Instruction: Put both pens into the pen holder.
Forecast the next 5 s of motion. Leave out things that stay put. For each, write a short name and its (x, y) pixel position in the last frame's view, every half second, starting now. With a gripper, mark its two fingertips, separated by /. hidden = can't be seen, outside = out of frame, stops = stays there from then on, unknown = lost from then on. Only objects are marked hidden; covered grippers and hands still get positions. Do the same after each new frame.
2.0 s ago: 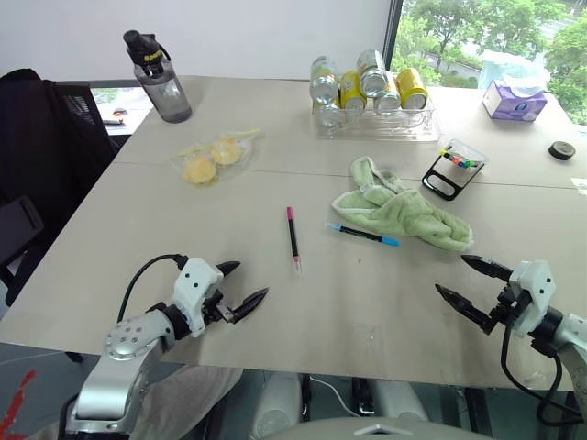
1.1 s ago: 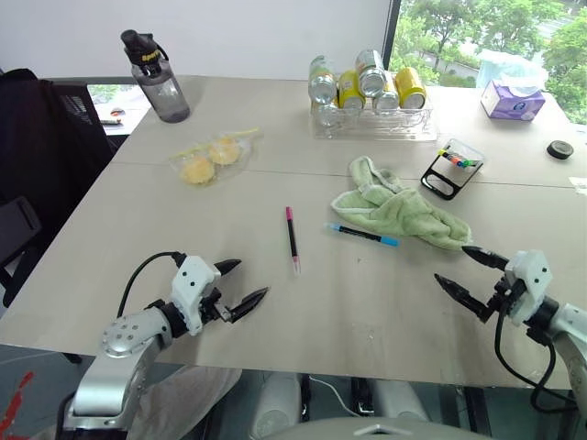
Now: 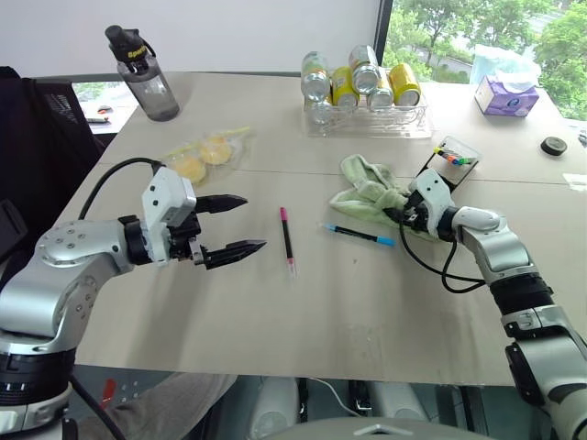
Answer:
green towel: (389, 202) (384, 191) (518, 178) (562, 209) (559, 234) stops
black pen with blue cap: (362, 235) (362, 235) (362, 235) (362, 235) (362, 235) (362, 234) (359, 226) (341, 202) (322, 196) (317, 197) (321, 208)
left gripper: (248, 202)/(267, 242) (256, 195)/(274, 237) (275, 180)/(291, 226) (281, 180)/(296, 228) (264, 203)/(277, 246) (242, 233)/(258, 270) (241, 231)/(260, 264) (252, 182)/(273, 184) (285, 170)/(301, 168) (303, 168)/(309, 169) (317, 178)/(322, 182)
right gripper: (393, 200)/(383, 210) (393, 188)/(388, 192) (526, 180)/(529, 191) outside (542, 178)/(556, 218) (368, 206)/(356, 234) (369, 226)/(366, 233) (352, 207)/(348, 214) (334, 202)/(330, 210) (335, 213)/(327, 228) (325, 215)/(319, 227)

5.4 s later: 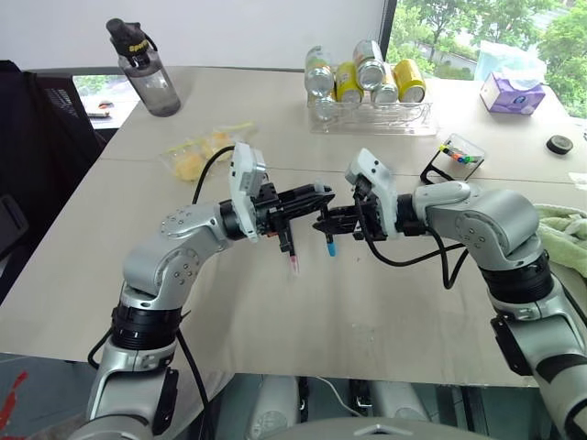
black pen with blue cap: (326, 219) (363, 184) (412, 155) (434, 147) (448, 139) (450, 147) (454, 161) (455, 163) stops
left gripper: (330, 187)/(335, 193) (305, 171)/(324, 193) (302, 156)/(328, 185) (308, 156)/(333, 192) (313, 157)/(337, 197) (318, 160)/(339, 201) (311, 172)/(335, 207) (296, 198)/(323, 216) (281, 224)/(312, 226) (280, 240)/(311, 238) (284, 232)/(298, 233)
right gripper: (316, 217)/(312, 225) (355, 178)/(350, 187) (407, 139)/(401, 148) (433, 128)/(427, 137) (448, 121)/(440, 130) (452, 126)/(441, 137) (450, 140)/(437, 157) (441, 178)/(428, 200) (432, 216)/(419, 243) (432, 233)/(419, 262) (427, 227)/(413, 256)

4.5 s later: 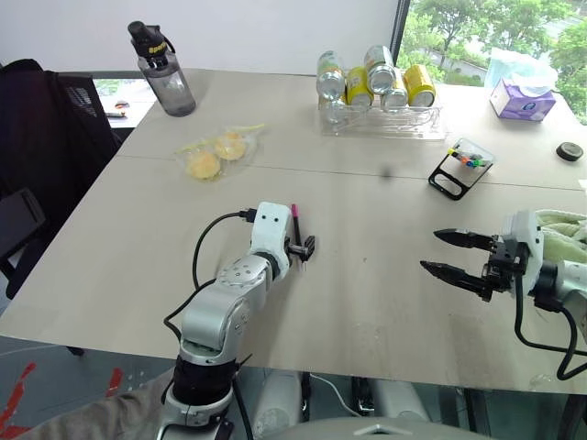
black pen with pink cap: (299, 237) (289, 237) (326, 216) (356, 214) (379, 196) (414, 151) (431, 143) (445, 142) (450, 151) (455, 164) (455, 164)
left gripper: (281, 240)/(312, 238) (284, 232)/(297, 232) (327, 210)/(333, 213) (362, 205)/(367, 211) (351, 199)/(373, 218) (341, 180)/(371, 204) (357, 166)/(389, 193) (369, 156)/(402, 184) (368, 156)/(401, 185) (357, 165)/(389, 193) (333, 189)/(363, 215)
right gripper: (433, 233)/(419, 262) (427, 227)/(412, 256) (390, 203)/(375, 217) (365, 190)/(354, 195) (374, 171)/(366, 175) (404, 129)/(397, 136) (423, 118)/(415, 126) (440, 115)/(431, 123) (450, 116)/(433, 130) (457, 127)/(423, 159) (434, 184)/(409, 215)

